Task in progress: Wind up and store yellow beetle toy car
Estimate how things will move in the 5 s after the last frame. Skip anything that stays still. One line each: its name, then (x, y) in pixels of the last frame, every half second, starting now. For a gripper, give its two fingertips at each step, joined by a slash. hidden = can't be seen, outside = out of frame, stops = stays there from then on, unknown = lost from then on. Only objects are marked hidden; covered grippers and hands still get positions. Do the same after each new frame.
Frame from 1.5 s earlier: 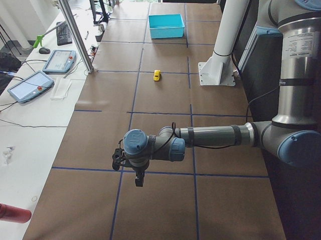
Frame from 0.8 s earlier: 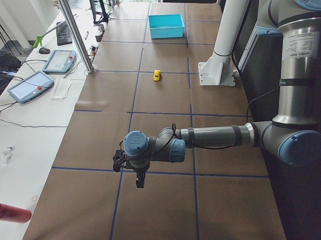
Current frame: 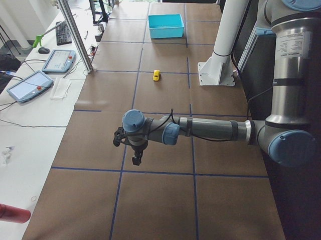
robot's left gripper: (140, 157)/(146, 141) (140, 128)/(148, 116) (148, 92)/(159, 85) (155, 67)/(166, 62) (158, 54)/(168, 49) (156, 58)/(167, 57) (155, 65)/(166, 65) (153, 70)/(163, 71) (152, 72)/(162, 73) (154, 71)/(160, 72) (156, 65)/(162, 65)

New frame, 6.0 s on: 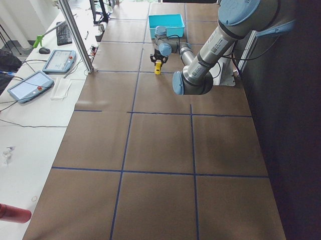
yellow beetle toy car: (158, 68) (158, 69) (158, 70) (158, 71) (159, 72) (158, 75) (157, 78) (157, 80) hidden hidden hidden
robot's left gripper: (155, 65)/(161, 66) (155, 66)/(161, 67) (155, 67)/(161, 68) (156, 68)/(161, 69) (156, 71)/(162, 72) (156, 74)/(162, 74) (155, 76)/(161, 77) (154, 78)/(160, 79) (152, 77)/(163, 78) stops

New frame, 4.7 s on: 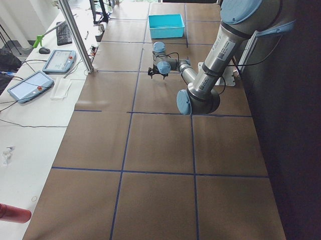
robot's left gripper: (152, 78)/(163, 78) (152, 78)/(163, 78) (149, 79)/(161, 79) (136, 85)/(148, 84) (132, 89)/(145, 87) (127, 101)/(139, 97) (126, 132)/(137, 123) (128, 156)/(138, 144) (135, 174)/(141, 156) (136, 172)/(140, 154) (140, 177)/(143, 158)
robot's right gripper: outside outside outside outside outside (157, 6)/(153, 2) (161, 20)/(154, 16) (163, 26)/(154, 25) (163, 37)/(154, 36) (165, 40)/(155, 40) (165, 41)/(156, 41)

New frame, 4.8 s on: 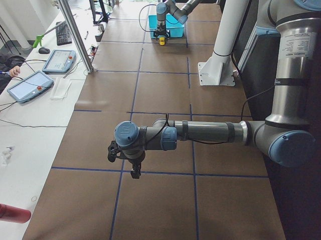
yellow beetle toy car: (162, 41) (162, 41) (162, 39) (162, 35) (164, 28) (165, 22) (166, 23) (166, 27) stops
robot's right gripper: (165, 41)/(156, 41) (165, 41)/(156, 41) (163, 41)/(158, 41) (163, 32)/(158, 32) (163, 20)/(158, 20) (166, 21)/(161, 21) (166, 27)/(162, 27) (167, 31)/(162, 31) (166, 32)/(162, 32) (167, 31)/(160, 31) (167, 20)/(158, 20)

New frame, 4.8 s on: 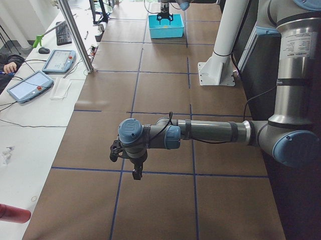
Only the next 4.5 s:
robot's right gripper: (168, 26)/(159, 26) (166, 7)/(157, 5) outside outside outside outside outside stops

